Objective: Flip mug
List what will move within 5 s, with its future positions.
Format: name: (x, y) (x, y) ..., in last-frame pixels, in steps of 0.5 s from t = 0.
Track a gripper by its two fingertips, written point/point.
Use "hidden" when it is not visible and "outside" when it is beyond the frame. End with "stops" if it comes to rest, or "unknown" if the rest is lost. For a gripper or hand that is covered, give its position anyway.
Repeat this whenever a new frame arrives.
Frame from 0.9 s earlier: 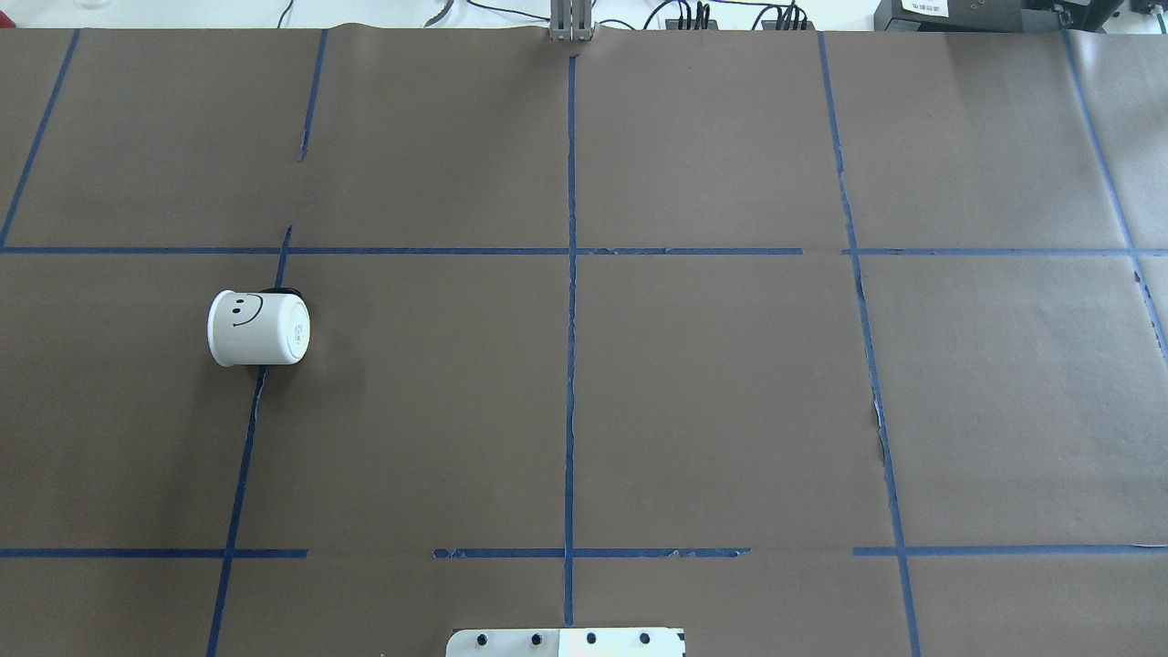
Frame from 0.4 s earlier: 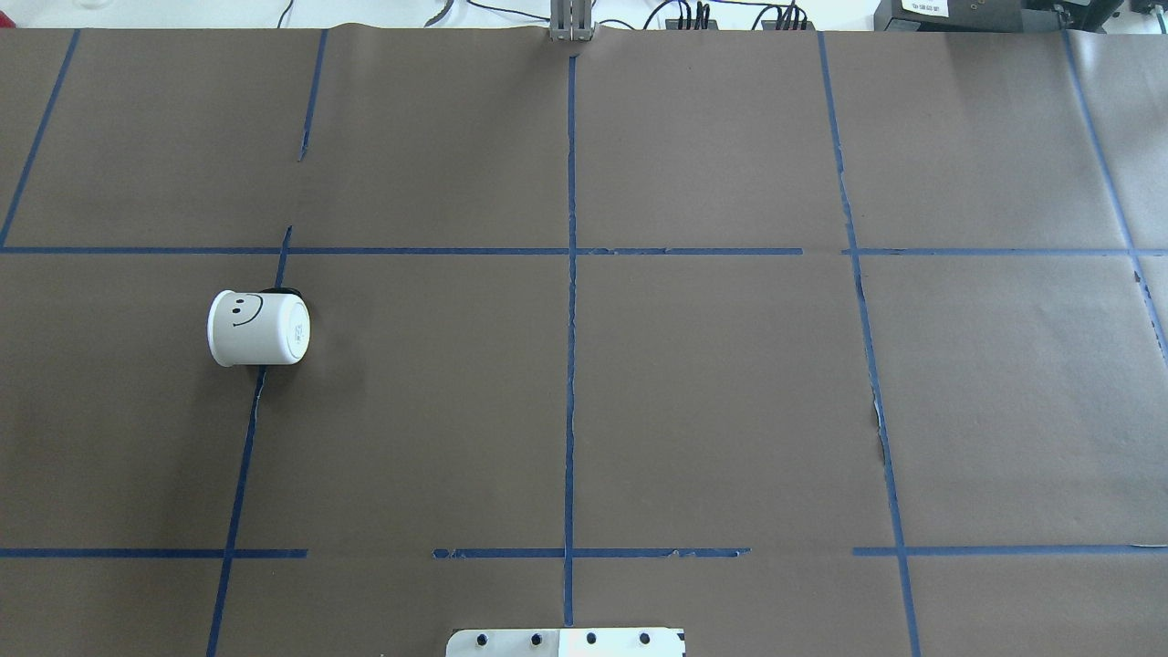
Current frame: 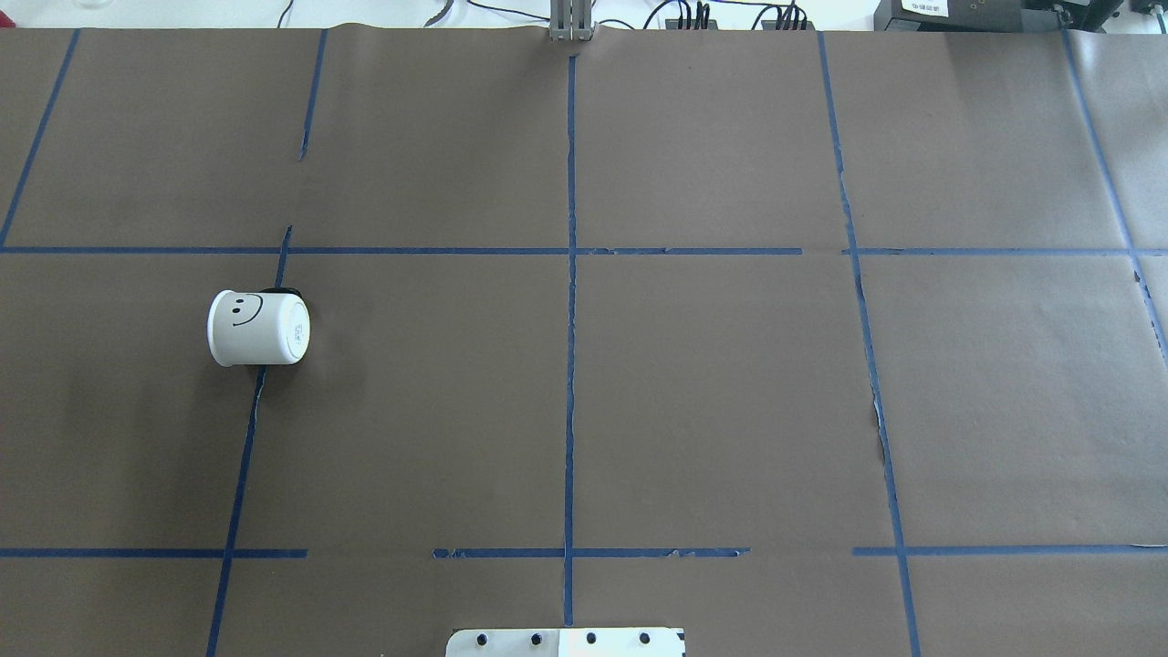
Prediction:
white smiley mug: (259, 327) (259, 327) (259, 327) (259, 327) (259, 327) (279, 334) (288, 316) (305, 290) (388, 284) (479, 299) (515, 321)
black robot gripper: outside (91, 272)/(88, 281) (137, 281)/(133, 295) (187, 291)/(184, 310) (237, 300)/(234, 326) (281, 323)/(277, 334) (283, 316)/(279, 323) (304, 285)/(300, 292) (408, 268)/(398, 275) (514, 282)/(500, 287) (552, 306)/(539, 312)

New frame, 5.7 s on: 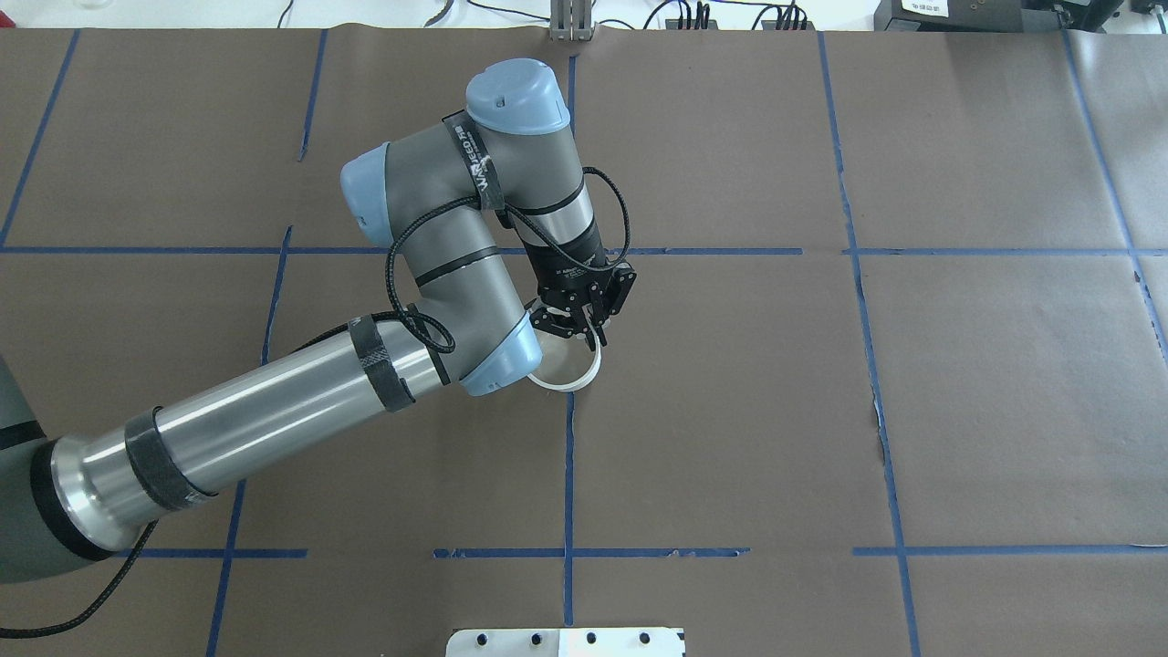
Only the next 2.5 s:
black robot gripper: (604, 339)/(593, 347) (617, 316)/(565, 342) (491, 262)/(417, 288) (270, 224)/(195, 228) outside outside

